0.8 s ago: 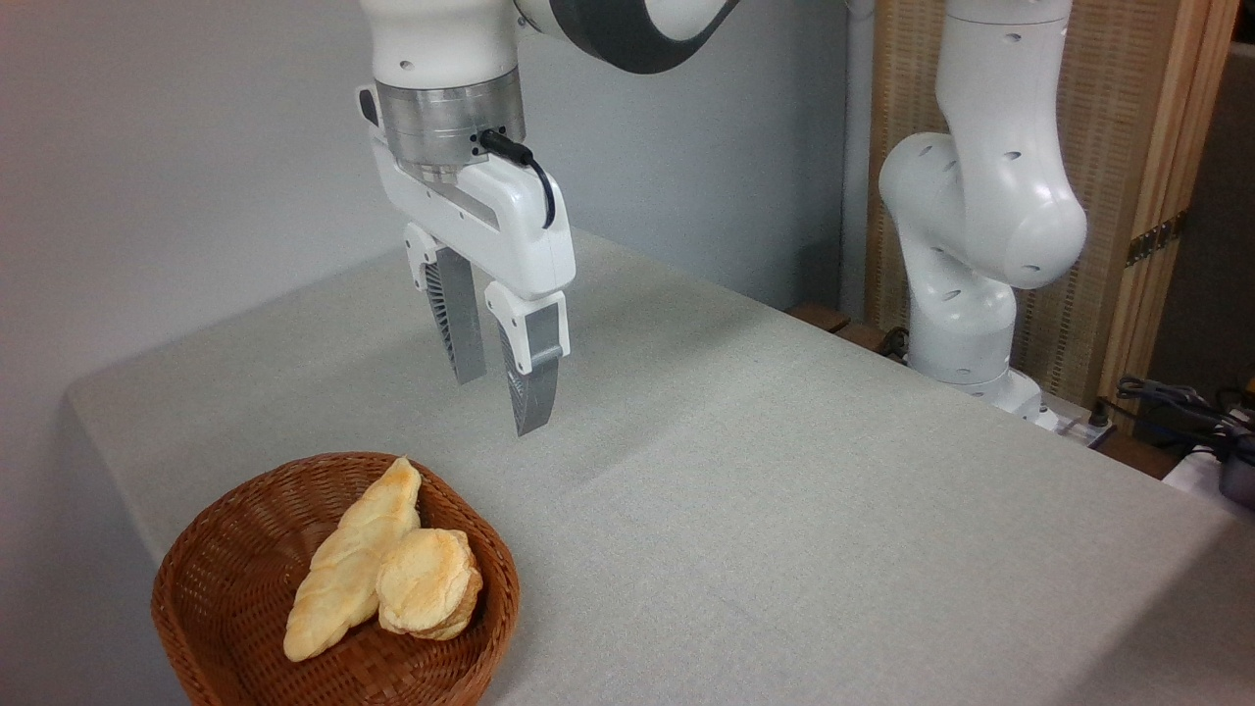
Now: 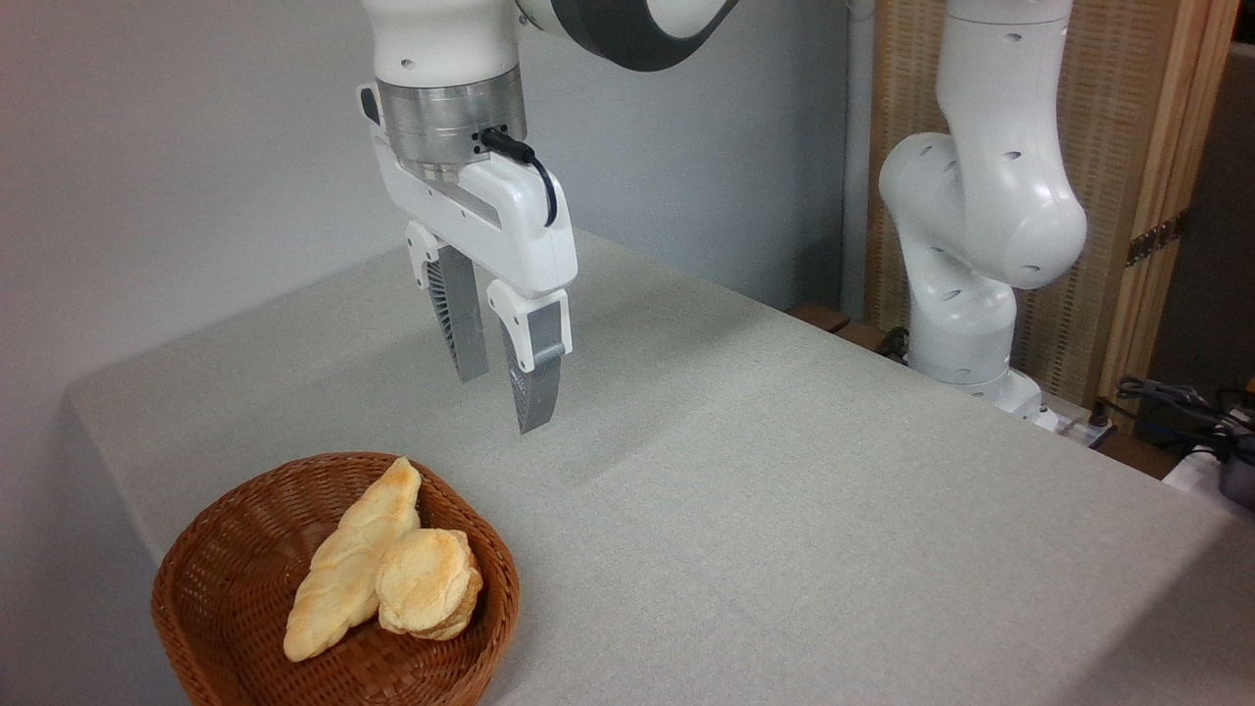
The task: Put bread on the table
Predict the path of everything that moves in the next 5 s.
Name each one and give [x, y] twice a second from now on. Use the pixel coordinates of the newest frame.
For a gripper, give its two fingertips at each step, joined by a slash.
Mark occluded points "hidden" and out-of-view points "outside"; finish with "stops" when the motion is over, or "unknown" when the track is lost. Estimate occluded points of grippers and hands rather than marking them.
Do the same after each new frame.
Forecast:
round layered bread bun: [427, 582] [427, 582] [427, 582] [427, 582] [427, 582] [427, 582] [428, 587] [429, 593] [438, 568] [452, 520] [480, 487]
white two-finger gripper: [473, 377]/[535, 428] [474, 377]/[536, 428] [475, 377]/[538, 428] [477, 376]/[540, 427] [475, 372]/[535, 423] [437, 414]/[495, 468] [417, 481]/[474, 536] [423, 545]/[480, 600] [435, 542]/[488, 592] [452, 494]/[498, 535] [483, 459]/[526, 494]

